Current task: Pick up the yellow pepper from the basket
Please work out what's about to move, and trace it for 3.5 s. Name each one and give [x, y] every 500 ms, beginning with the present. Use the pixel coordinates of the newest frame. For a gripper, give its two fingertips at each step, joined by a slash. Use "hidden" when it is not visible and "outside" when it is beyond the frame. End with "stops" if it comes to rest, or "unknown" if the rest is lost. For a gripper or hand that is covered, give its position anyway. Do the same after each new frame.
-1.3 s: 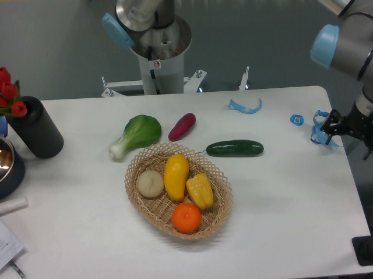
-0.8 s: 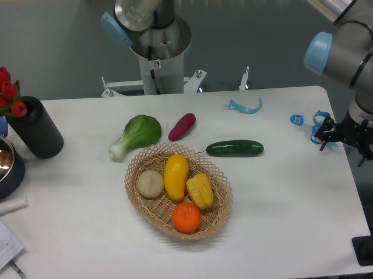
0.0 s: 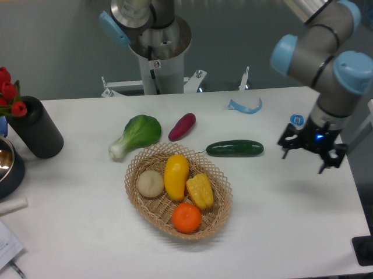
gripper: [321, 167]/[288, 155] [268, 169]/[237, 157] [240, 167]/[209, 161] [222, 176]/[191, 175] [218, 182]/[188, 182] [216, 184]/[187, 184] [204, 186]/[196, 186] [203, 186]/[200, 186]

